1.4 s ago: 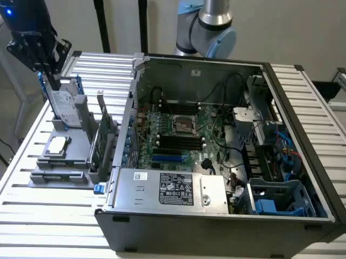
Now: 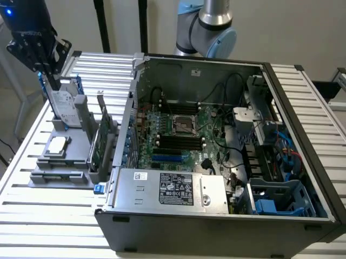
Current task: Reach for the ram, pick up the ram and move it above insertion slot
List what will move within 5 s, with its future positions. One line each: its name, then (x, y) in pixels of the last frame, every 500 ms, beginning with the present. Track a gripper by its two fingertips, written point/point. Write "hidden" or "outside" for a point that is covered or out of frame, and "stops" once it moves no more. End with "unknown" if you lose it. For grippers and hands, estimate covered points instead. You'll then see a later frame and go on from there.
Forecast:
black two-finger gripper: (55, 90)/(58, 88) (51, 97)/(54, 95) (47, 105)/(50, 103) (43, 111)/(47, 109) (41, 114)/(45, 112) (39, 116)/(43, 115) (37, 119)/(41, 117) stops

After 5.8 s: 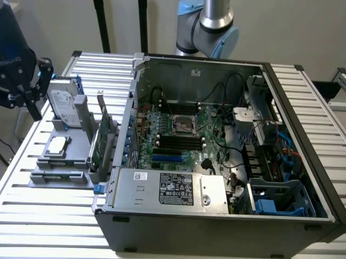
black two-finger gripper: (36, 120)/(40, 119) (36, 121)/(40, 120) (37, 121)/(41, 120) (37, 122)/(41, 120) (37, 122)/(41, 120) (38, 123)/(42, 121) (38, 124)/(42, 121) stops

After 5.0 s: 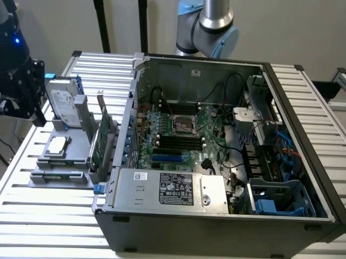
black two-finger gripper: (40, 126)/(44, 123) (40, 127)/(44, 123) (40, 128)/(44, 123) (40, 131)/(45, 123) (40, 133)/(45, 122) (40, 136)/(46, 123) (42, 140)/(47, 127) (43, 143)/(49, 131) (45, 147)/(50, 135) (46, 151)/(51, 138) (47, 154)/(52, 141)

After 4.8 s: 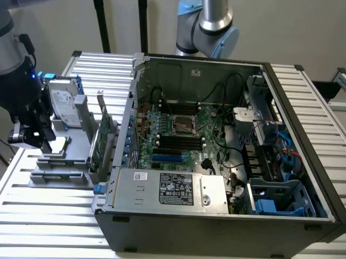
black two-finger gripper: (47, 153)/(52, 140) (48, 156)/(53, 143) (49, 159)/(54, 146) (50, 161)/(55, 149) (51, 164)/(56, 152) (53, 168)/(57, 155) (54, 171)/(58, 158) (55, 174)/(59, 161) (56, 176)/(60, 163) (58, 178)/(61, 166) (59, 180)/(62, 168)

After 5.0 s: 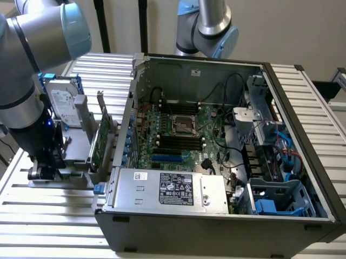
green RAM stick: (57, 176) (57, 176) (57, 176) (57, 176) (57, 176) (57, 176) (57, 176) (57, 175) (55, 172) (52, 166) (49, 160)
black two-finger gripper: (59, 180)/(62, 168) (59, 179)/(62, 170) (60, 178)/(62, 172) (60, 178)/(61, 174) (60, 177)/(61, 174) (60, 177)/(61, 174) (60, 177)/(61, 174) (59, 176)/(60, 173) (58, 173)/(59, 170) (55, 168)/(56, 165) (52, 162)/(53, 159)

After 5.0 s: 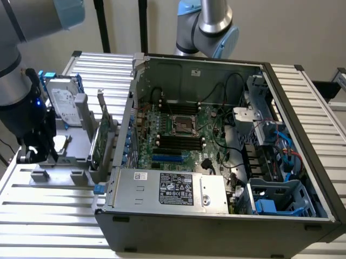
green RAM stick: (49, 160) (50, 154) (53, 147) (58, 139) (64, 130) (68, 121) (77, 118) (88, 115) (98, 112) (108, 110) (114, 108)
black two-finger gripper: (52, 162)/(53, 159) (52, 155)/(53, 153) (53, 148)/(55, 146) (58, 141)/(60, 138) (65, 132)/(66, 129) (71, 124)/(72, 120) (80, 120)/(81, 116) (90, 117)/(91, 114) (100, 114)/(101, 111) (111, 112)/(111, 108) (117, 110)/(117, 106)

